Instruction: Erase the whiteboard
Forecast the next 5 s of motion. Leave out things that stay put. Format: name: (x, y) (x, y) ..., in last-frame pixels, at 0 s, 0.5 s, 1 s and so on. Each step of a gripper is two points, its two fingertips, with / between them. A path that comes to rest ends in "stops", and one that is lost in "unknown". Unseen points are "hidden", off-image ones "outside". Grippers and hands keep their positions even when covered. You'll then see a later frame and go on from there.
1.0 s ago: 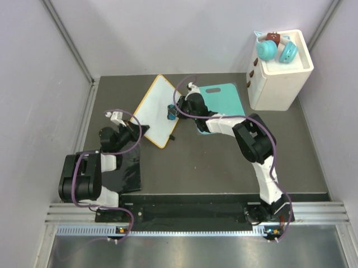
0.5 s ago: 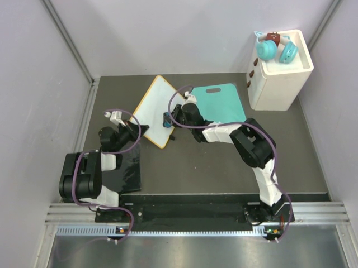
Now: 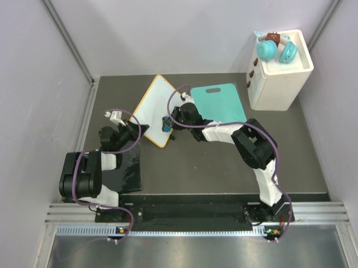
blue eraser: (166, 125) (182, 109) (183, 110) (173, 116) (172, 118) (178, 117) (185, 117) (201, 132) (199, 141) (197, 144) (197, 145)
robot's right gripper: (165, 122)/(167, 122) (182, 106)/(184, 106) (184, 106)/(185, 107) (169, 115)/(171, 115) (173, 119)/(175, 119) (176, 113)/(177, 113) (187, 111)/(189, 111) (202, 128)/(204, 129) (197, 140)/(203, 141) (194, 140)/(204, 141) (195, 142)/(207, 143)

